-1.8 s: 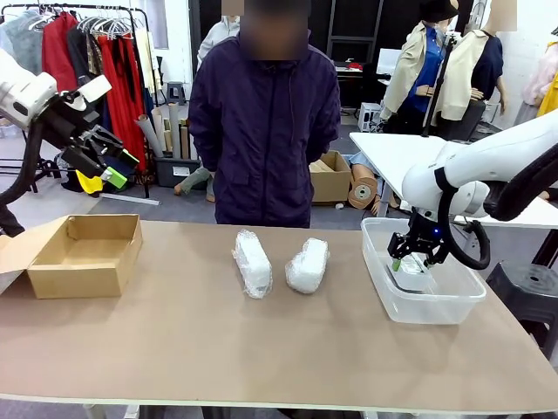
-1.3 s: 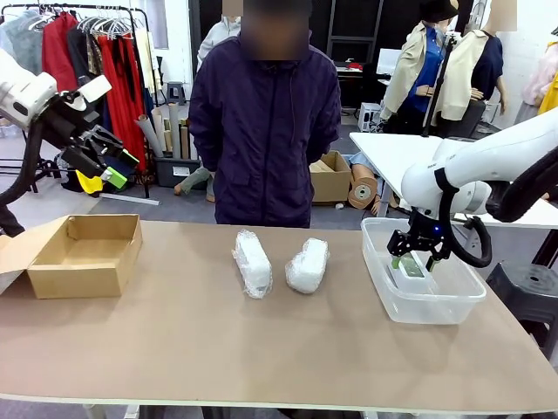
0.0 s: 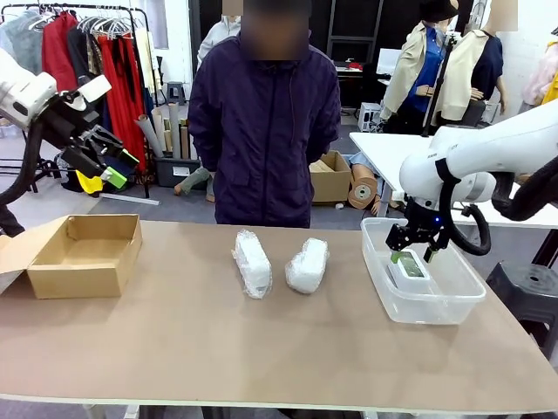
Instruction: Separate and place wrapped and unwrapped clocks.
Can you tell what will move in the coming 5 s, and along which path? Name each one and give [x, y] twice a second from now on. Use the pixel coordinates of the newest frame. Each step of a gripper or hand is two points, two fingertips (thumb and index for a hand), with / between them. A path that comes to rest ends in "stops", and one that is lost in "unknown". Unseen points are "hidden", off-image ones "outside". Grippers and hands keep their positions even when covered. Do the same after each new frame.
hand on the left: outside outside outside outside [205, 220]/[202, 226] [201, 225]/[197, 231] [204, 221]/[199, 226] [214, 195]/[210, 196] [231, 192]/[227, 200] [246, 193]/[242, 213] [249, 192]/[245, 211]
hand on the right: outside outside outside outside [311, 225]/[313, 231] [307, 226]/[310, 231] [305, 226]/[307, 231] stops
robot's right gripper: [426, 260]/[395, 260] [436, 224]/[409, 229] [423, 204]/[421, 216] [406, 165]/[418, 180] [394, 157]/[407, 170] [398, 150]/[409, 160] [398, 151]/[409, 160] [395, 153]/[403, 164] stops

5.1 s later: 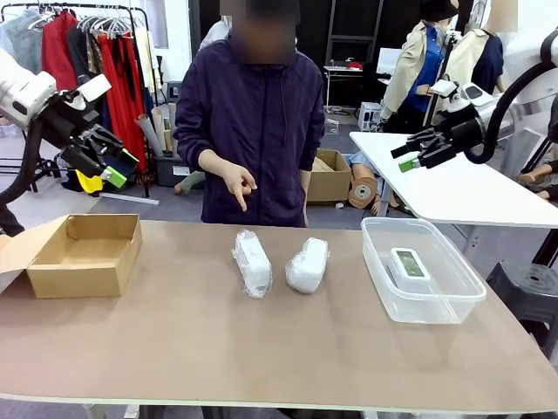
hand on the left: [249, 191]/[245, 210] [254, 189]/[247, 208] [257, 188]/[249, 207] [260, 187]/[250, 205] [262, 187]/[252, 204] [262, 187]/[252, 204] [263, 188]/[252, 204] [263, 188]/[253, 204] [263, 189]/[255, 204] [264, 189]/[255, 207] outside
hand on the right: [304, 223]/[306, 230] [315, 224]/[317, 230] [321, 226]/[324, 231] [326, 226]/[328, 231] [327, 226]/[329, 231] stops
robot's left gripper: [123, 183]/[136, 165] [123, 183]/[136, 165] [125, 188]/[134, 170] [174, 199]/[166, 182] [211, 205]/[202, 188] [211, 204]/[202, 187] [227, 207]/[210, 193] [273, 206]/[242, 195] [288, 211]/[252, 203] [289, 212]/[252, 205] [265, 235]/[225, 231]

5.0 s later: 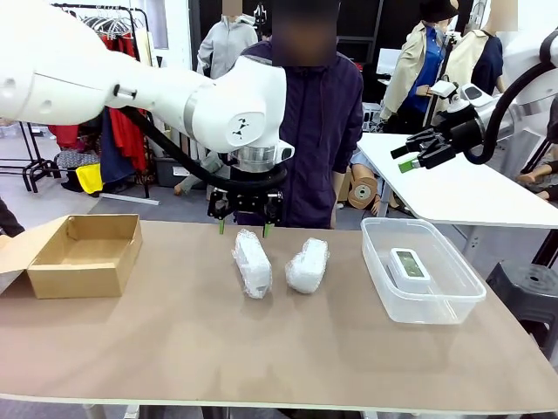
bubble-wrapped clock: [253, 264] [253, 264] [253, 264] [253, 264] [253, 264] [250, 256] [243, 234] [238, 212] [238, 194] [237, 177] [235, 161]
robot's left gripper: [265, 235]/[225, 231] [279, 239]/[244, 246] [276, 242]/[243, 248] [273, 255]/[240, 259] [268, 260]/[237, 263] [261, 262]/[243, 263] [254, 243]/[234, 242] [254, 204]/[233, 201] [255, 161]/[233, 157] [252, 156]/[229, 153] [252, 156]/[230, 153]

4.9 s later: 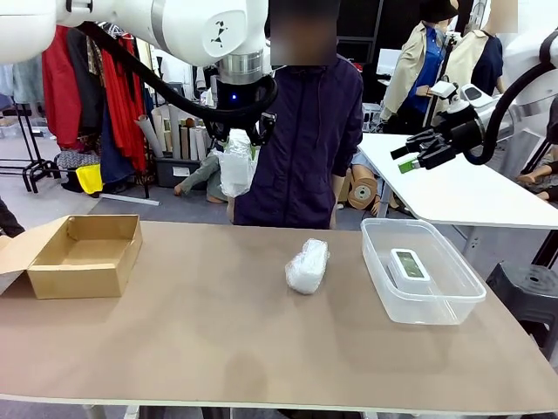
bubble-wrapped clock: [237, 162] [225, 157] [190, 152] [128, 162] [91, 186] [86, 196] [81, 210] [72, 237] [67, 245] [67, 252] [67, 253]
robot's left gripper: [252, 156]/[230, 153] [252, 156]/[230, 153] [207, 140]/[185, 135] [146, 153]/[124, 149] [99, 185]/[77, 180] [100, 190]/[79, 186] [95, 200]/[73, 196] [83, 233]/[63, 230] [76, 239]/[57, 235] [76, 248]/[57, 243] [77, 251]/[55, 246]

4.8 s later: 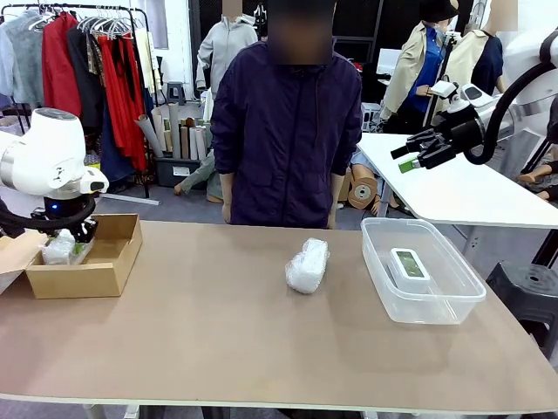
hand on the left: [230, 221]/[228, 226] [229, 220]/[227, 226] [227, 220]/[226, 225] [227, 220]/[226, 225] [227, 220]/[226, 225] [228, 220]/[227, 225] [228, 220]/[227, 225] [221, 219]/[220, 225] [215, 220]/[214, 225] [209, 221]/[206, 227] [207, 221]/[204, 227]
hand on the right: [328, 226]/[330, 231] [326, 226]/[329, 231] [325, 226]/[328, 231] [325, 226]/[327, 231] [325, 226]/[328, 231] [325, 226]/[328, 231] [325, 226]/[329, 231] [319, 225]/[322, 230] [313, 225]/[317, 230] [308, 226]/[311, 231] [308, 226]/[311, 231]
robot's left gripper: [76, 251]/[57, 246] [82, 249]/[50, 241] [86, 233]/[50, 225] [90, 218]/[52, 212] [90, 220]/[53, 213] [90, 220]/[53, 213] [116, 216]/[89, 210] [118, 194]/[114, 191] [139, 156]/[144, 141] [140, 157]/[152, 136] [139, 158]/[152, 137]

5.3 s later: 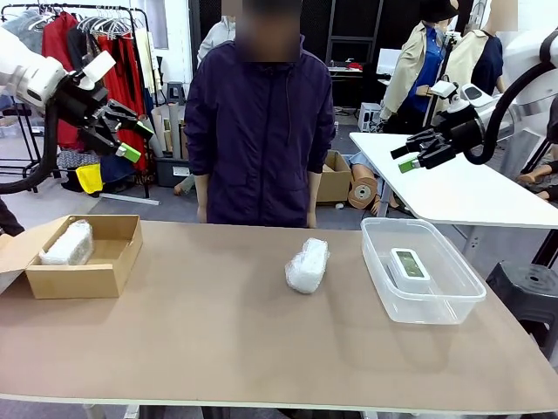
hand on the left: [207, 221]/[204, 227] [206, 221]/[203, 227] [204, 223]/[201, 229] [203, 223]/[201, 230] [203, 223]/[201, 230] [204, 223]/[201, 229] [205, 222]/[203, 228] [206, 222]/[204, 228] [207, 221]/[205, 227] [212, 218]/[212, 224] [218, 216]/[217, 221]
hand on the right: [308, 226]/[311, 231] [308, 227]/[315, 231] [303, 211]/[314, 219] [296, 190]/[313, 208] [294, 188]/[310, 211] [294, 186]/[310, 210] [295, 185]/[310, 210] [297, 185]/[311, 210] [299, 185]/[312, 210] [301, 184]/[314, 211] [304, 184]/[316, 211]
robot's left gripper: [139, 158]/[152, 137] [139, 158]/[152, 137] [139, 158]/[152, 137] [139, 158]/[152, 137] [139, 158]/[152, 137] [139, 158]/[152, 137] [140, 158]/[153, 137] [188, 163]/[199, 145] [245, 178]/[253, 161] [257, 206]/[258, 189] [260, 206]/[261, 189]

